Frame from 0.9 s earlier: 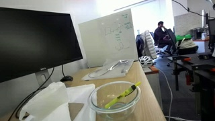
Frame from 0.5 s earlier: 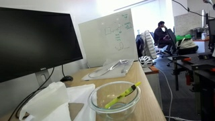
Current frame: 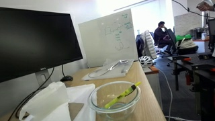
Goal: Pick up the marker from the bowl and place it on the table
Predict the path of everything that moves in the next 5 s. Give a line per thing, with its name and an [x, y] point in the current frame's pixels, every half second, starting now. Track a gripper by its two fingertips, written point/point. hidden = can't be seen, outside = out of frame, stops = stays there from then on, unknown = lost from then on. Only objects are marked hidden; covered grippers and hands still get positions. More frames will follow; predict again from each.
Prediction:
yellow highlighter marker: [123, 95] [123, 95] [123, 95] [123, 95] [123, 95] [123, 95] [123, 95] [123, 95] [124, 96] [122, 92] [117, 83]
gripper: outside [140, 20]/[144, 13] [137, 43]/[144, 43] [127, 65]/[134, 72] [124, 68]/[130, 77] [123, 72]/[130, 82] [119, 87]/[123, 101] [118, 96]/[122, 112] [120, 103]/[121, 109] [120, 103]/[120, 105] [115, 80]/[117, 81]

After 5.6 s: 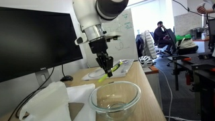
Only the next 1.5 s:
yellow highlighter marker: [111, 72] [115, 78] [120, 85] [124, 90]
gripper: [109, 76]/[110, 77] [119, 80]/[121, 80] [118, 82]/[121, 83] [114, 74]/[124, 75]

